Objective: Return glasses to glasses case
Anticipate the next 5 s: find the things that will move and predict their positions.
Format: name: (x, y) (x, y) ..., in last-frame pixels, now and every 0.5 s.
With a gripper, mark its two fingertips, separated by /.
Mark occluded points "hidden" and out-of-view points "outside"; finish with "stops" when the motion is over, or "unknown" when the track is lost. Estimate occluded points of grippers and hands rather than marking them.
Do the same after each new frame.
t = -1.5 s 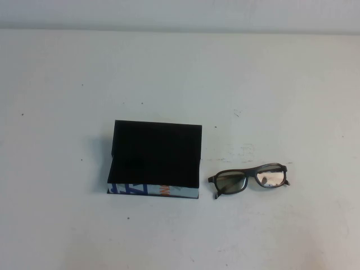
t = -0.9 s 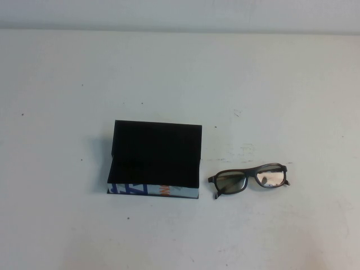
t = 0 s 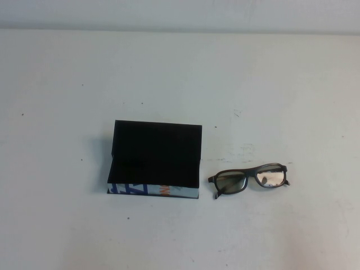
black-framed glasses: (249, 179) (249, 179) (249, 179) (249, 179) (249, 179) (248, 179) (248, 179) (250, 175) (244, 173) (202, 164) (160, 171)
robot's right gripper: outside outside (336, 226)/(336, 226) (303, 227)/(303, 227) (258, 201)/(258, 195) (255, 176)/(251, 159) (251, 183)/(246, 168) (250, 185)/(246, 173) (253, 182)/(252, 179) (202, 170)/(202, 166) (149, 178)/(149, 174)

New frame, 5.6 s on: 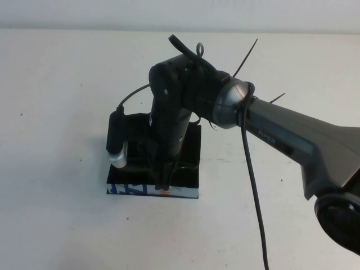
robot's left gripper: outside outside outside outside outside outside outside (102, 213)/(102, 213) (145, 209)/(145, 209) (155, 203)/(155, 203) (155, 203)/(155, 203)
robot's right gripper: (154, 176)/(154, 173) (156, 177)/(156, 173) (156, 178)/(156, 162) (154, 153)/(155, 141) (192, 137)/(192, 137) (188, 137)/(188, 137) (186, 132)/(186, 132) (205, 111)/(205, 111) (191, 94)/(191, 94) (177, 92)/(177, 92) (172, 117)/(172, 117)

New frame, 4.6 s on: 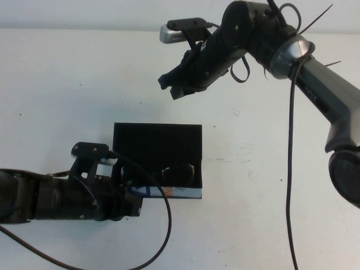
black glasses case with printed side: (157, 160) (157, 160) (157, 160) (157, 163) (156, 172) (156, 179) stops
robot's left gripper: (155, 203)/(155, 203) (155, 203)/(155, 203) (155, 203)/(155, 203) (155, 203)/(155, 203) (154, 203)/(154, 203) (139, 193)/(139, 193) (119, 187)/(119, 187) (108, 170)/(108, 170) (6, 126)/(6, 126) outside outside
robot's right gripper: (175, 94)/(175, 94) (173, 118)/(173, 118) (166, 118)/(166, 118) (160, 125)/(160, 125) (166, 146)/(166, 146) (169, 195)/(169, 195) (153, 183)/(153, 183) (165, 185)/(165, 185) (170, 180)/(170, 180) (201, 125)/(201, 125) (264, 150)/(264, 150)

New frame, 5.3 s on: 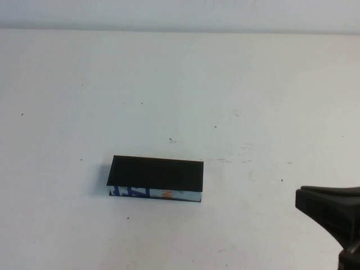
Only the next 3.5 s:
robot's right gripper: (297, 194)/(297, 194) (338, 180)/(338, 180) outside outside outside stops

